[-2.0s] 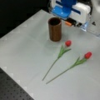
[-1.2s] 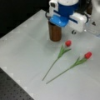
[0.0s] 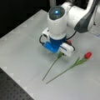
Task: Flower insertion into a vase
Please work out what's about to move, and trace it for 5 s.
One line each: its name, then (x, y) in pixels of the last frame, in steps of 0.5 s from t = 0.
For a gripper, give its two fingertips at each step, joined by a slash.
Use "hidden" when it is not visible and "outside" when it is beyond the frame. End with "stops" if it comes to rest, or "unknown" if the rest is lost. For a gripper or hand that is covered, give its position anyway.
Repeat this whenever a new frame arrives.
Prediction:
red tulip: (57, 59) (57, 59) (57, 59) (57, 59) (57, 59) (57, 58) (56, 56) (56, 50) (58, 33) (61, 20) (63, 6)
robot gripper: (52, 49)/(63, 56) (50, 54)/(60, 60) (50, 56)/(60, 62) (50, 57)/(60, 63) (53, 59)/(58, 62) (55, 59)/(56, 60) (54, 57)/(55, 58) (54, 51)/(55, 51) (56, 35)/(57, 36) (59, 22)/(60, 23) (60, 8)/(62, 9)

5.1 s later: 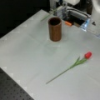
red tulip: (63, 3) hidden hidden hidden hidden hidden hidden (66, 0) (64, 2) (62, 6) (61, 8)
robot gripper: (61, 5)/(62, 6) outside outside outside outside outside outside (65, 1)/(66, 2) (63, 4)/(64, 4) (61, 7)/(62, 7) (60, 9)/(61, 10)

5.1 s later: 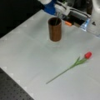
red tulip: (61, 9) (61, 12) (61, 14) (60, 14) (60, 14) hidden hidden hidden hidden (61, 14) (61, 14)
robot gripper: (60, 10)/(61, 10) (54, 13)/(61, 16) (51, 16)/(62, 22) (52, 21)/(62, 28) (52, 27)/(63, 34) (55, 36)/(67, 43) (58, 45)/(70, 51) (61, 51)/(72, 58) (64, 57)/(75, 64) (66, 62)/(76, 69) (63, 64)/(73, 71)

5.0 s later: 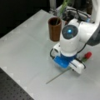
red tulip: (70, 67) (70, 67) (70, 67) (70, 67) (70, 68) (70, 68) (69, 66) (68, 54) (69, 39) (70, 27) (69, 21)
robot gripper: (63, 64)/(73, 71) (63, 64)/(73, 71) (66, 65)/(76, 72) (65, 65)/(74, 72) (67, 67)/(72, 70) (69, 68)/(70, 69) (68, 66)/(69, 67) (67, 55)/(68, 55) (68, 40)/(69, 41) (68, 27)/(70, 28) (68, 21)/(69, 22)

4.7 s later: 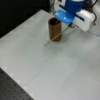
red tulip: (61, 14) (61, 14) (61, 14) (60, 14) (60, 13) (58, 13) (58, 13) (58, 13) (57, 13) stops
red tulip: (70, 26) (69, 17) (69, 9) (68, 5) (67, 2) hidden hidden hidden (65, 1) (64, 2) (63, 3)
robot gripper: (69, 26)/(70, 27) (67, 18)/(68, 19) (67, 10)/(68, 11) (66, 6)/(67, 6) (66, 3)/(67, 3) outside outside outside (64, 1)/(65, 2) (63, 2)/(64, 3) (62, 3)/(63, 4)

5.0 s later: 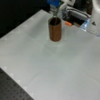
red tulip: (63, 3) (64, 2) (65, 2) (64, 4) (62, 8) (63, 13) (63, 15) (63, 16) stops
robot gripper: (62, 3)/(63, 4) (63, 3)/(65, 3) (63, 3)/(65, 4) (63, 4)/(64, 5) (61, 9)/(63, 9) (61, 13)/(63, 14) (58, 13)/(65, 16) (55, 12)/(65, 18) (52, 13)/(63, 19) (52, 12)/(63, 18) (54, 20)/(66, 26)

